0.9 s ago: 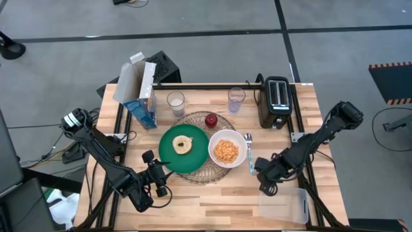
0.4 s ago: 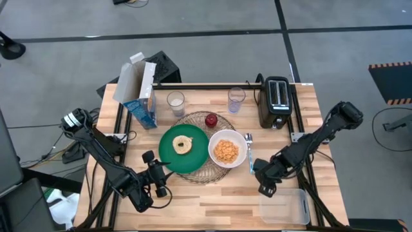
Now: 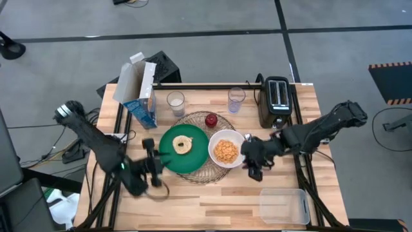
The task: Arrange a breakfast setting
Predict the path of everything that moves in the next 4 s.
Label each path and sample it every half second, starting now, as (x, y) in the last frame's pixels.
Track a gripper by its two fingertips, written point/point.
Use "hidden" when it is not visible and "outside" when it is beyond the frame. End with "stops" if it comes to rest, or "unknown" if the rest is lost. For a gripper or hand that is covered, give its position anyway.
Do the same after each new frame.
robot's left gripper: (172, 155)/(173, 161) (171, 143)/(171, 143) (165, 137)/(165, 137) (161, 133)/(161, 133) stops
robot's right gripper: (244, 170)/(244, 165) (230, 141)/(230, 141) (244, 133)/(244, 131) (254, 132)/(254, 131) (257, 129)/(257, 127) stops

